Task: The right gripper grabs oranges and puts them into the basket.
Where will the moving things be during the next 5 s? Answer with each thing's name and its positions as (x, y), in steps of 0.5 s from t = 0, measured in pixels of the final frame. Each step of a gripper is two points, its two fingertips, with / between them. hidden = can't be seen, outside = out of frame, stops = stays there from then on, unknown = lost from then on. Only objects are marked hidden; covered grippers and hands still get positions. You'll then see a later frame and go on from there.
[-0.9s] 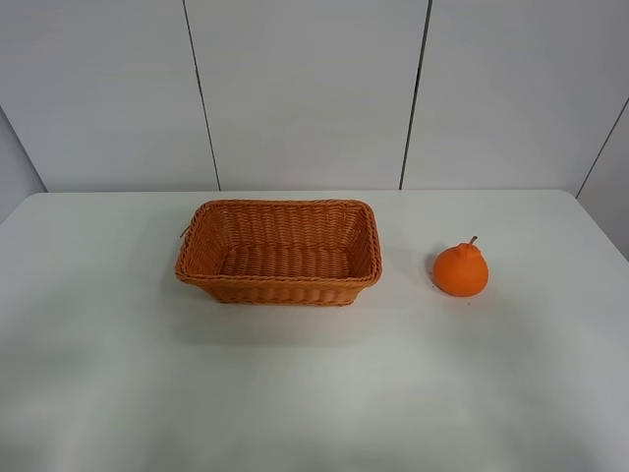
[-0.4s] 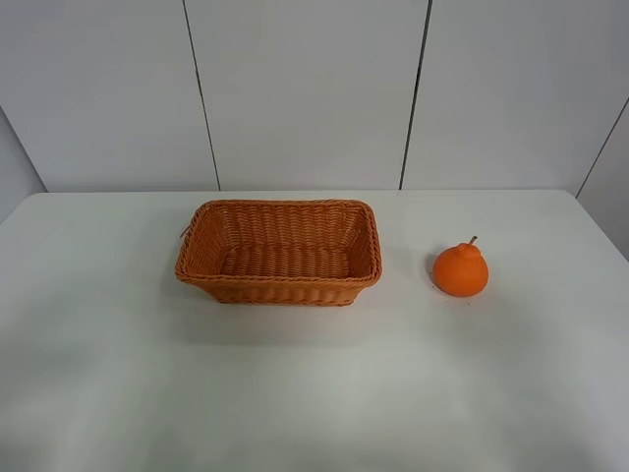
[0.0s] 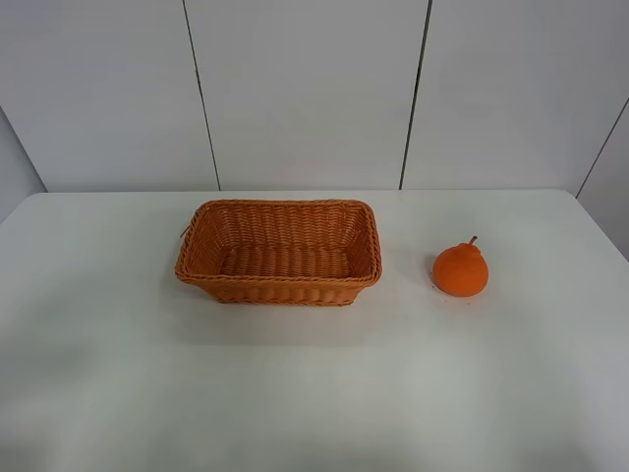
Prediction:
orange fruit: (460, 269) (460, 269) (461, 270) (462, 270) (463, 270) (463, 255) (466, 176) (394, 155) (318, 208) (297, 247) (294, 252)
black right gripper: outside (505, 206)/(583, 201) (481, 232)/(551, 227) (457, 259)/(520, 252) (433, 286)/(489, 278) (455, 261)/(482, 247) (456, 183)/(487, 167) (385, 163)/(415, 144) (311, 216)/(337, 200) (280, 259)/(319, 240) (279, 231)/(331, 211)

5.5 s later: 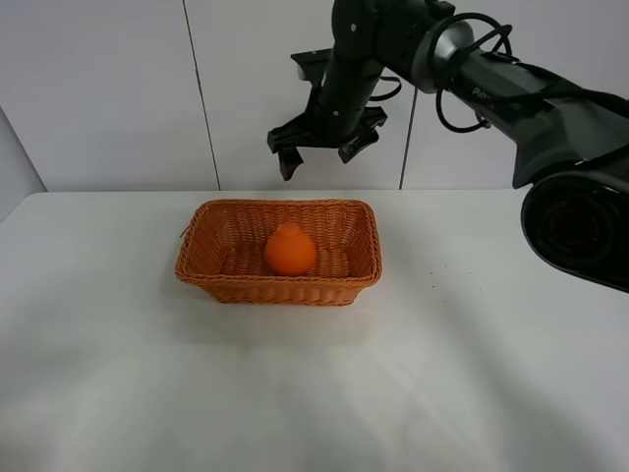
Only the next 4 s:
black right gripper: (287, 179)/(345, 161) (379, 161)/(437, 153) (462, 148)/(524, 147) (510, 153)/(591, 152) outside outside outside outside outside

